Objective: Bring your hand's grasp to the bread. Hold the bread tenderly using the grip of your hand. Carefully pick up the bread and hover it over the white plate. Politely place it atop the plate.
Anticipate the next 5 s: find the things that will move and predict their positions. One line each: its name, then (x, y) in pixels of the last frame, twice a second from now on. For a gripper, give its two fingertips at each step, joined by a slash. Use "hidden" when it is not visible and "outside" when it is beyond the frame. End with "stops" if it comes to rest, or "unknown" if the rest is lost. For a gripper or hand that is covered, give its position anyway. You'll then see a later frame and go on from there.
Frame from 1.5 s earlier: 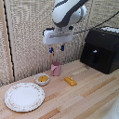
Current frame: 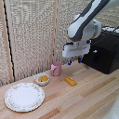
golden bread roll: (71, 81) (71, 81) (71, 81) (71, 81) (72, 81) (73, 77) (73, 67) (69, 58) (58, 59) (44, 70) (30, 82)
gripper: (80, 62)/(72, 64) (80, 70)/(72, 72) (80, 74)/(72, 77) (79, 77)/(70, 80) (77, 79)/(71, 82) (77, 78)/(72, 80) (78, 65)/(72, 66) (73, 56)/(66, 57) (62, 57)/(56, 58) (48, 68)/(40, 70) (33, 81)/(24, 83)

